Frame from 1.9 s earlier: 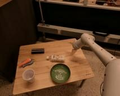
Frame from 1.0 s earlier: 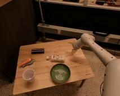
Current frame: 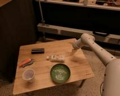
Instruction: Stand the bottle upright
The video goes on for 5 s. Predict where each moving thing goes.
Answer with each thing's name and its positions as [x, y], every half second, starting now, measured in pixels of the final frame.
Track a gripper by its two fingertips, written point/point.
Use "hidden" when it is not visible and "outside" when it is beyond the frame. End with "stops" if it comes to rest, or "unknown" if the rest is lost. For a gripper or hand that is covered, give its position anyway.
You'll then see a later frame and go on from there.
robot's right gripper: [70, 54]/[67, 43] [70, 51]/[66, 41] [65, 47]/[59, 37] [64, 52]/[54, 44] [64, 52]/[54, 45] [63, 57]/[51, 54] [62, 57]/[51, 55] [57, 53]/[46, 57] [56, 52]/[46, 57] [51, 48]/[46, 58] [51, 47]/[48, 59]

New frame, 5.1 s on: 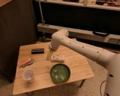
clear plastic bottle with white label: [56, 58] [56, 58] [56, 58] [56, 58] [56, 58] [56, 58] [56, 58] [56, 58] [56, 57] [57, 53] [59, 51]
robot's right gripper: [51, 48]/[49, 59] [54, 49]/[53, 60] [55, 51]/[53, 61] [55, 50]/[54, 60] [56, 51]/[55, 60] [57, 52]/[56, 61] [57, 52]/[57, 62] [57, 55]/[57, 61] [56, 57]/[56, 58] [58, 52]/[58, 53] [59, 53]/[59, 53]

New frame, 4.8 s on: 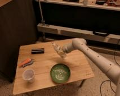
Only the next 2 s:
clear plastic bottle with white label: [60, 51] [58, 52] [57, 53] [56, 54] [56, 55]
robot's right gripper: [59, 52]/[59, 53] [57, 54]/[57, 55] [56, 54]/[56, 55] [56, 56]/[56, 57] [57, 55]/[55, 60]

